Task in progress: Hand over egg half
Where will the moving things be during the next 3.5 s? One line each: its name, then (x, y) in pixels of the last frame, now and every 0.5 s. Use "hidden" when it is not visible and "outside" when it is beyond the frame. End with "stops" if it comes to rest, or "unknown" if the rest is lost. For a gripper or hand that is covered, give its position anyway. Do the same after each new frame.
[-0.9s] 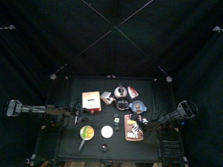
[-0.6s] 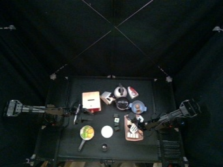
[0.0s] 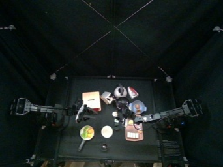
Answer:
egg half: (115, 114) (107, 115) (102, 118) stops
robot's left gripper: (92, 115) (95, 113) (95, 117) (96, 119) stops
robot's right gripper: (118, 115) (110, 116) (106, 119) stops

